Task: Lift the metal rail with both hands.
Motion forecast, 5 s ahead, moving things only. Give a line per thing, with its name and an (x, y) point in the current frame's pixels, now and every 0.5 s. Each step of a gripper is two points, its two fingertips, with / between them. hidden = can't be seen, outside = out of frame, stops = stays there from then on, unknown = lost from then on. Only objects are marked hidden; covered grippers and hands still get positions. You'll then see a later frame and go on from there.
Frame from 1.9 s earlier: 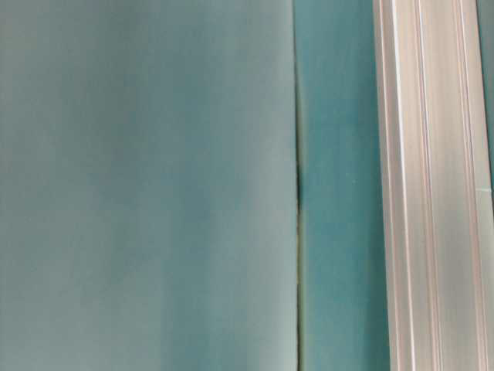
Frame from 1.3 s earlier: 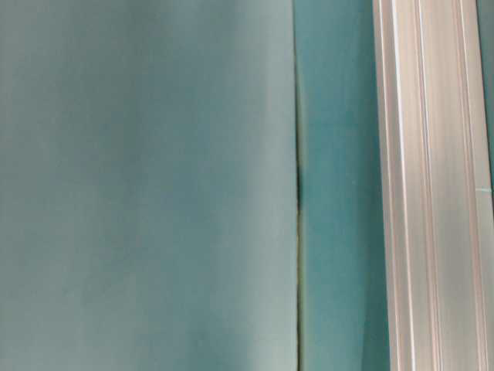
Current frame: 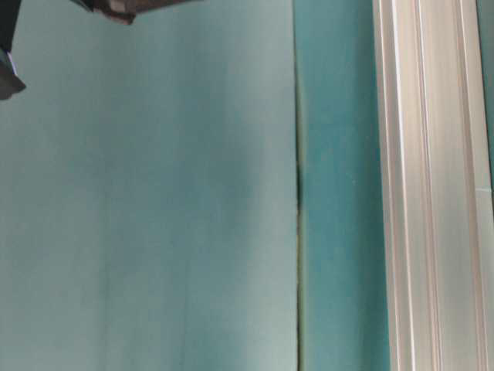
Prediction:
silver metal rail: (438, 188) (438, 188) (438, 188) (438, 188) (438, 188) (438, 188) (430, 188) (232, 182) (81, 172) (12, 168) (0, 166)
left gripper: outside outside (378, 369)/(359, 369) (430, 369)/(395, 369) (482, 369)/(432, 369) (491, 369)/(459, 367) (480, 369)/(450, 366) (259, 363)/(247, 363) (101, 354)/(95, 354) (32, 357)/(27, 355) (19, 355)/(14, 354)
right gripper: (220, 0)/(232, 0) (280, 6)/(295, 0) (339, 12)/(359, 0) (376, 12)/(403, 0) (412, 12)/(447, 0) (417, 0)/(440, 0) (409, 0)/(431, 0) (228, 0)/(239, 0) outside outside outside

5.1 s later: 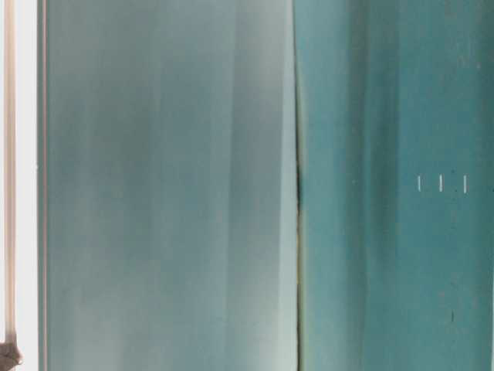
silver metal rail: (0, 166) (108, 167) (249, 170) (368, 173) (400, 180) (424, 186) (437, 187) (441, 187) stops
left gripper: (19, 355)/(13, 353) (145, 349)/(134, 346) (287, 355)/(269, 348) (406, 360)/(381, 352) (438, 368)/(413, 358) (461, 369)/(434, 364) (471, 369)/(441, 361) (475, 369)/(444, 359) (478, 369)/(440, 355) (456, 366)/(406, 351) (384, 366)/(350, 363)
right gripper: outside outside outside outside outside outside outside outside (422, 1)/(450, 0) (393, 10)/(431, 0) (334, 26)/(371, 0)

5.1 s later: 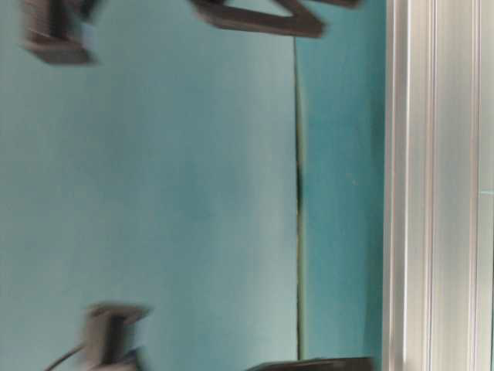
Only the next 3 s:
left gripper: (370, 366)/(340, 365) (245, 369)/(230, 369) (156, 364)/(147, 369) outside outside outside outside
right gripper: (323, 29)/(360, 0) (223, 29)/(236, 2) (106, 24)/(107, 13) outside outside outside outside

